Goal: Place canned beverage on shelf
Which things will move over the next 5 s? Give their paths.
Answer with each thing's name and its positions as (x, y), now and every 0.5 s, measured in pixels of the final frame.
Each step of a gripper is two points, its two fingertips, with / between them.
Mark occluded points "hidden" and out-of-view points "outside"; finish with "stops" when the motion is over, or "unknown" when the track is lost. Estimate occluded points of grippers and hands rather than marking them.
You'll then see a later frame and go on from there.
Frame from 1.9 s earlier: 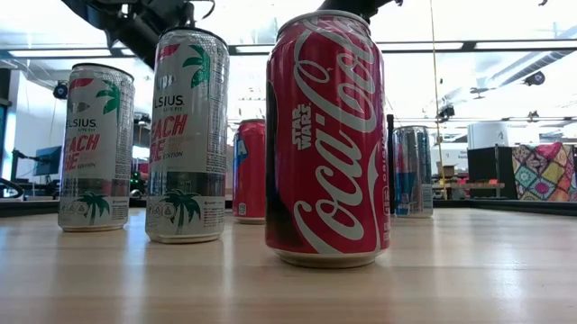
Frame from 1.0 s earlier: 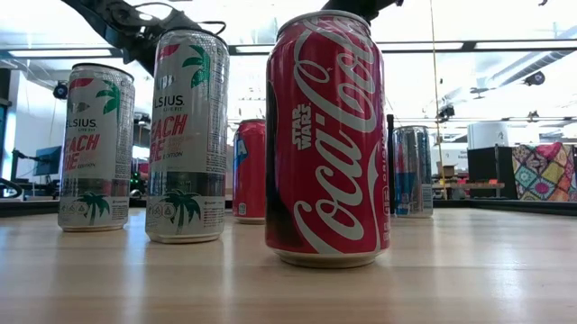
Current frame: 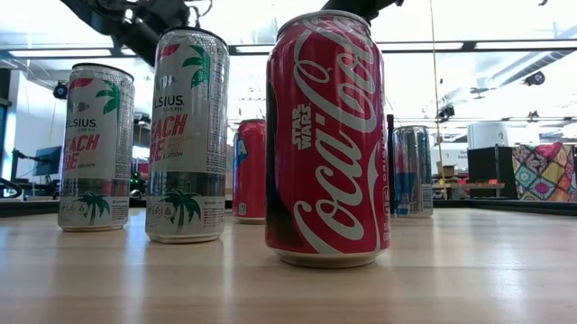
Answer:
robot's left gripper: (220, 104)/(220, 104) (211, 103)/(211, 103) (211, 104)/(211, 104) (209, 105)/(209, 105) (205, 109)/(205, 109) (206, 127)/(206, 127) (209, 123)/(209, 123) (217, 67)/(217, 67) (211, 0)/(211, 0) outside outside
robot's right gripper: (305, 26)/(305, 26) (304, 25)/(304, 25) (303, 22)/(303, 22) (303, 22)/(303, 22) (303, 23)/(303, 23) (303, 25)/(303, 25) (302, 22)/(302, 22) (301, 17)/(301, 17) (315, 31)/(315, 31) (329, 8)/(329, 8) (412, 84)/(412, 84)

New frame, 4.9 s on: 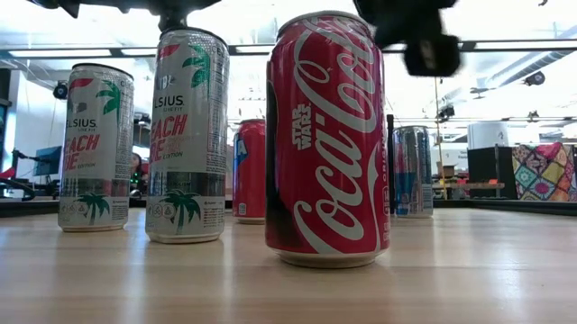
robot's right gripper: (375, 61)/(375, 61) (498, 62)/(498, 62) outside outside outside outside outside outside outside outside outside

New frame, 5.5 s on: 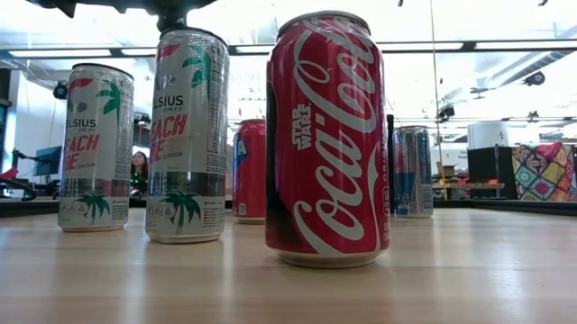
red soda can: hidden (481, 7) (370, 18) (353, 23) hidden (277, 101) (278, 128) hidden hidden hidden hidden
robot's right gripper: outside outside outside/(373, 12) (318, 40)/(335, 49) (288, 38)/(304, 51) (270, 86)/(285, 91) (268, 105)/(281, 107) (274, 118)/(286, 118) (273, 122)/(286, 122) (278, 128)/(290, 128) (279, 136)/(291, 134)

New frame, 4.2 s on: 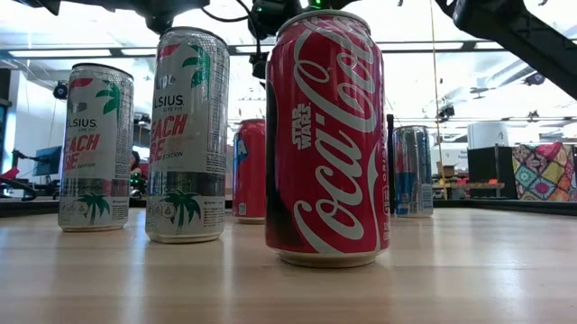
robot's right gripper: (274, 122)/(287, 123) (281, 134)/(292, 133) (278, 135)/(289, 134) (281, 139)/(290, 137) (281, 141)/(291, 138) (280, 141)/(290, 138) (273, 138)/(285, 136) (265, 128)/(280, 127) (256, 104)/(271, 106) (245, 86)/(256, 90) (255, 95)/(264, 97)

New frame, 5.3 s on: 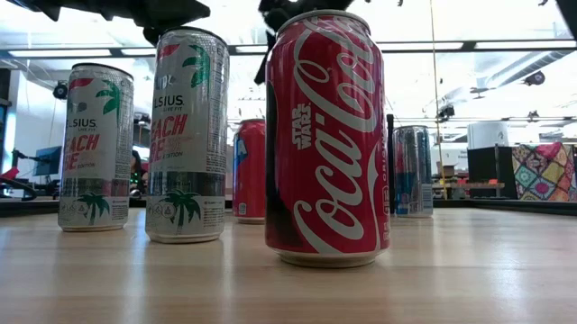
robot's left gripper: (207, 13)/(207, 13) (215, 37)/(215, 37) stops
robot's right gripper: (257, 82)/(265, 84) (296, 99)/(298, 99) (303, 107)/(303, 107) (308, 118)/(308, 118) (298, 122)/(298, 122) (295, 117)/(295, 117) (303, 123)/(303, 123) (286, 123)/(286, 123) (296, 120)/(296, 120) (292, 131)/(292, 131) (281, 123)/(281, 123)

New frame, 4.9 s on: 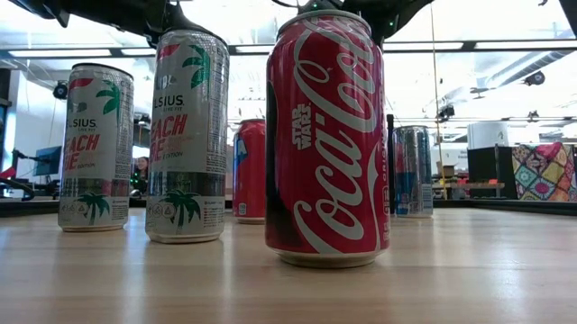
robot's left gripper: (217, 40)/(217, 40) (217, 40)/(217, 40) (217, 40)/(217, 40) (217, 40)/(217, 40) (217, 40)/(217, 40) (217, 40)/(217, 40) (217, 41)/(217, 41) (217, 42)/(217, 42) (216, 46)/(216, 46) (226, 74)/(226, 74) (235, 105)/(235, 105)
robot's right gripper: (280, 123)/(280, 123) (290, 125)/(290, 125) (277, 120)/(277, 120) (271, 115)/(271, 115) (283, 117)/(283, 117) (270, 129)/(270, 129) (270, 130)/(270, 130) (257, 132)/(257, 132) (262, 117)/(262, 117) (276, 100)/(276, 100) (291, 85)/(291, 85)

